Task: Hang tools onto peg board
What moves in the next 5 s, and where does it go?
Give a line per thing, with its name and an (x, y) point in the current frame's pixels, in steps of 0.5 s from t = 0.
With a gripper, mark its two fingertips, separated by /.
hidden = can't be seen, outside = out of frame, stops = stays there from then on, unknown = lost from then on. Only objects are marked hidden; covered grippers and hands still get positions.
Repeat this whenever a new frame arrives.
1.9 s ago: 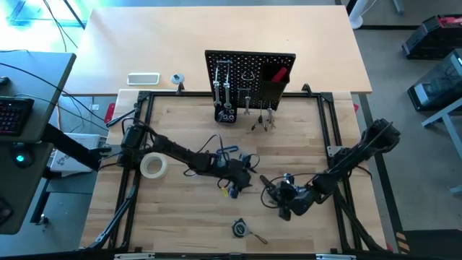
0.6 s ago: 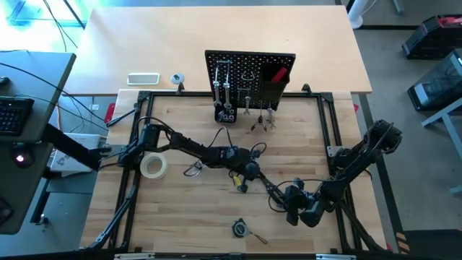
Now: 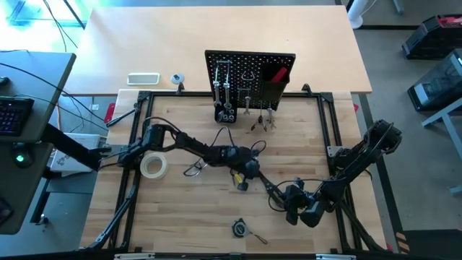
black pliers: (273, 191) (271, 191) (273, 191) (273, 191) (267, 194) (260, 196) (259, 196) (259, 196) (255, 195) (252, 194) (251, 197)
robot's right gripper: (276, 204)/(278, 197) (276, 205)/(278, 198) (281, 194)/(284, 189) (285, 199)/(289, 196) (273, 199)/(276, 196) (264, 203)/(266, 200) (268, 213)/(270, 206) (261, 215)/(261, 208) (257, 209)/(256, 203) (256, 201)/(255, 196) (257, 205)/(257, 200)

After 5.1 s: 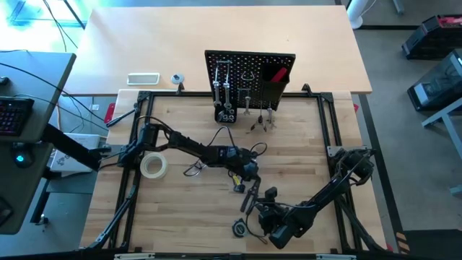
robot's right gripper: (257, 205)/(257, 200) (254, 212)/(253, 206) (252, 207)/(250, 202) (251, 207)/(247, 201) (248, 205)/(248, 205) (250, 205)/(250, 205) (253, 209)/(251, 207) (254, 208)/(250, 203) (251, 208)/(248, 202) (250, 207)/(246, 202) (245, 204)/(244, 201)

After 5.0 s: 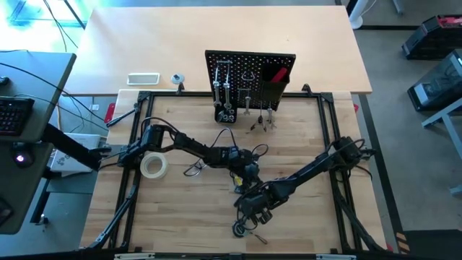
black pliers: (248, 196) (249, 196) (249, 193) (252, 186) (256, 180) (269, 178) (297, 171) (311, 168) (302, 163) (276, 165) (254, 164)
robot's left gripper: (257, 183)/(257, 183) (257, 181)/(257, 181) (250, 173)/(250, 173) (241, 160)/(241, 160) (235, 149)/(235, 149) (244, 164)/(244, 164) (230, 145)/(230, 145) (186, 125)/(186, 125) (180, 139)/(180, 139) (190, 145)/(190, 145) (194, 149)/(194, 149)
robot's right gripper: (245, 204)/(244, 201) (245, 202)/(243, 200) (246, 200)/(244, 197) (248, 194)/(246, 192) (250, 190)/(250, 186) (264, 188)/(264, 184) (291, 180)/(292, 176) (307, 174)/(308, 170) (295, 169)/(296, 165) (268, 174)/(268, 171) (249, 171)/(248, 168)

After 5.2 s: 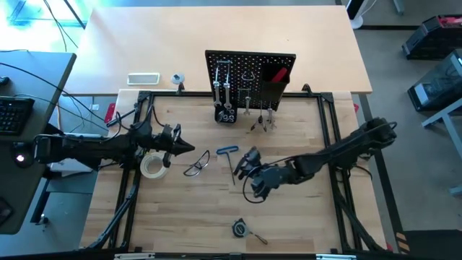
black pliers: (245, 163) (227, 163) (218, 163) (216, 163) (217, 161) (220, 159) (219, 155) (215, 146) (207, 125) (212, 120) (232, 125)
robot's left gripper: (195, 149)/(195, 149) (200, 152)/(200, 152) (210, 152)/(209, 155) (216, 155)/(215, 158) (221, 161)/(220, 164) (224, 162)/(224, 163) (222, 162)/(222, 162) (222, 148)/(222, 148) (209, 124)/(209, 124) (212, 128)/(212, 129) (237, 128)/(237, 128)
robot's right gripper: (242, 171)/(241, 169) (224, 172)/(223, 170) (216, 174)/(214, 173) (216, 171)/(215, 170) (216, 170)/(214, 168) (219, 166)/(217, 165) (230, 164)/(228, 159) (248, 163)/(248, 157) (266, 167)/(267, 161) (275, 170)/(277, 164) (275, 168)/(277, 163)

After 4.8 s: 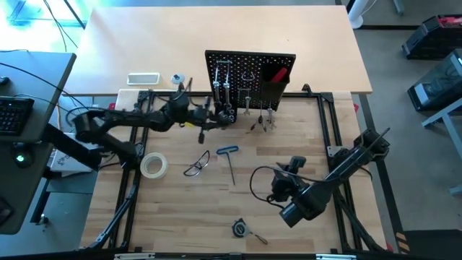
black pliers: (224, 121) (236, 122) (235, 113) (234, 110) (234, 107) stops
robot's left gripper: (227, 124)/(227, 125) (242, 123)/(242, 123) (240, 110)/(240, 111) (243, 108)/(243, 108) (242, 103)/(242, 103) (242, 103)/(242, 103) (242, 102)/(242, 103) (241, 100)/(242, 101) (242, 102)/(242, 103) stops

